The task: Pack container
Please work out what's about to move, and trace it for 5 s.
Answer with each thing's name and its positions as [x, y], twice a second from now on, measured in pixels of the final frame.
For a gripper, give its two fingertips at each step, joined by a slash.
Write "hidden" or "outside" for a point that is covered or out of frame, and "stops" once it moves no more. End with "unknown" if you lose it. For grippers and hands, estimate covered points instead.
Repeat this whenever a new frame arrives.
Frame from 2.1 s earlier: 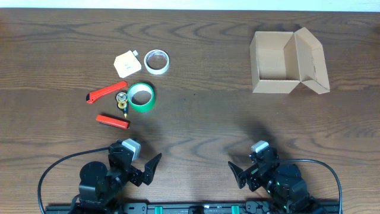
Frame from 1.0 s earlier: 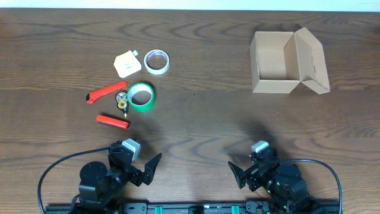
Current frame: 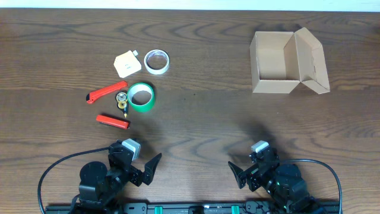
open cardboard box: [289, 62] [289, 62] [289, 62] [289, 62] [288, 62] [287, 59] [285, 59] [272, 60] [256, 61] [230, 67] [207, 73]
robot's right gripper: [230, 163]/[253, 148] [229, 156]/[250, 152] [235, 134]/[252, 138] [266, 97]/[285, 119] [276, 82]/[290, 106] [270, 75]/[282, 99] [278, 59]/[285, 86] [272, 78]/[274, 84] [273, 89]/[273, 89] [240, 80]/[240, 80] [236, 86]/[236, 86]

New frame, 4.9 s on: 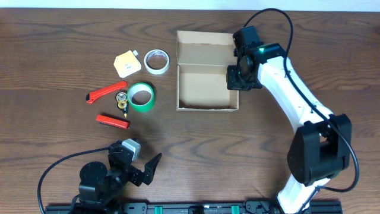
open cardboard box: [207, 71] [207, 78] [205, 78] [203, 78] [204, 78] [208, 79] stops
robot's left gripper: [136, 140]/[160, 155] [136, 140]/[160, 155] [136, 140]/[160, 155] [136, 140]/[160, 155] [136, 140]/[160, 155] [136, 140]/[160, 155] [136, 140]/[160, 155] [136, 140]/[160, 155] [136, 140]/[160, 155] [136, 139]/[160, 154] [131, 149]/[156, 156]
robot's right gripper: [236, 85]/[236, 85] [222, 83]/[247, 85] [226, 78]/[248, 80] [223, 88]/[237, 89] [227, 85]/[233, 85] [234, 84]/[237, 83] [229, 86]/[243, 84] [236, 76]/[255, 74] [249, 116]/[273, 111] [254, 125]/[289, 117] [254, 125]/[289, 117]

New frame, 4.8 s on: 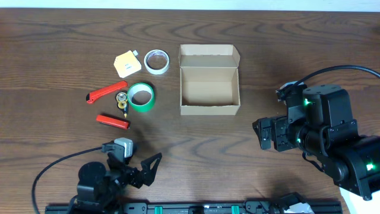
green tape roll: [141, 97] [141, 97] [141, 97] [141, 97] [141, 97] [141, 97] [141, 97] [141, 92] [153, 72] [186, 79] [205, 85]
robot's left gripper: [137, 147]/[160, 155] [116, 148]/[145, 150] [114, 113]/[145, 115] [121, 94]/[150, 95] [131, 91]/[158, 91] [142, 94]/[165, 96] [143, 96]/[160, 98] [151, 97]/[152, 97] [164, 61]/[165, 61] [209, 77]/[210, 77] [211, 90]/[212, 90]

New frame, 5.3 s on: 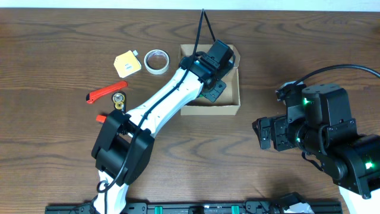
white tape roll: [157, 62] [157, 62] [157, 62] [157, 62] [157, 62] [157, 62] [157, 62] [158, 62] [159, 64] [162, 59] [183, 65]
robot's left gripper: [210, 88]/[210, 88] [201, 80]/[214, 90] [196, 65]/[212, 77] [129, 37]/[151, 41] [133, 54]/[153, 56] [137, 61]/[153, 62] [143, 62]/[155, 62] [145, 63]/[155, 63] [148, 65]/[152, 65] [145, 55]/[145, 55] [182, 59]/[182, 60]

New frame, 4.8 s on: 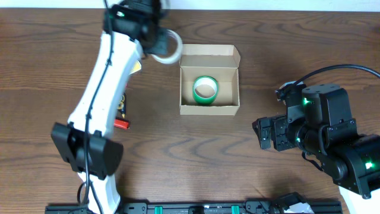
white tape roll: [166, 47] [208, 92] [211, 88] [208, 93] [207, 94] [207, 94] [209, 98] [211, 102] stops
robot's left gripper: [153, 44]/[153, 44] [196, 83]/[197, 84] [201, 81]/[201, 82] [197, 85]/[197, 86] [192, 82]/[200, 87] [189, 75]/[201, 81] [190, 71]/[200, 76] [166, 54]/[181, 59] [110, 54]/[138, 51] [116, 60]/[140, 52] [116, 68]/[138, 58]

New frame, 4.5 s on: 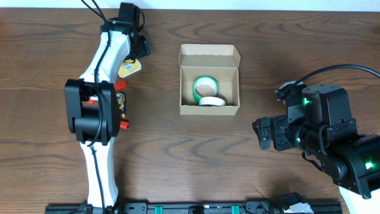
yellow sticky note pack: [128, 64] [127, 64] [127, 64] [128, 63] [138, 56] [150, 51] hidden hidden hidden [207, 88] [207, 90]
robot's left gripper: [116, 60]/[140, 52] [116, 68]/[138, 58] [116, 70]/[138, 60] [119, 70]/[135, 64] [115, 52]/[130, 49] [146, 47]/[162, 48] [171, 72]/[186, 75] [193, 82]/[209, 85] [199, 82]/[215, 83] [195, 86]/[219, 88] [190, 69]/[219, 72]

